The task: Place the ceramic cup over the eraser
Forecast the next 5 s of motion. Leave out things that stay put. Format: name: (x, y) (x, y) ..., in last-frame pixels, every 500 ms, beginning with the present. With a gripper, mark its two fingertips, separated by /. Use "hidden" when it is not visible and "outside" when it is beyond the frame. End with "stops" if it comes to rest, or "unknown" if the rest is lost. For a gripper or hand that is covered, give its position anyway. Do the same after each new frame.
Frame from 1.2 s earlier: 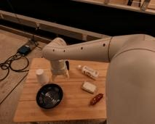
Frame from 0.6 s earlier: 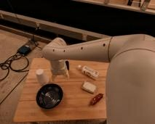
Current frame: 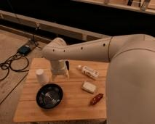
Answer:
white ceramic cup: (42, 77) (42, 77) (42, 77) (42, 77) (42, 77) (42, 77) (42, 77) (43, 77) (44, 76) (46, 72) (50, 63)
robot's right gripper: (54, 82)/(70, 80) (54, 82)/(70, 80) (54, 82)/(70, 80) (51, 80)/(66, 77) (44, 77)/(58, 73) (38, 77)/(52, 72) (36, 79)/(48, 72) (35, 79)/(46, 71) (40, 76)/(44, 73) (42, 72)/(43, 71) (48, 61)/(49, 61)

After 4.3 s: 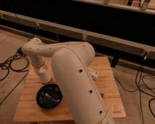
white ceramic cup: (44, 76) (48, 67) (52, 57) (58, 52) (62, 52) (64, 56) (65, 61) (65, 64) (64, 67) (64, 68) (65, 68)
robot's right gripper: (42, 73)/(43, 73) (44, 66)/(45, 66) (52, 56)/(53, 56) (58, 50)/(59, 50) (62, 49)/(63, 49) (64, 53)/(65, 53) (64, 58)/(65, 58) (65, 62)/(66, 61) (62, 65)/(66, 64) (58, 67)/(70, 63) (57, 66)/(71, 62)

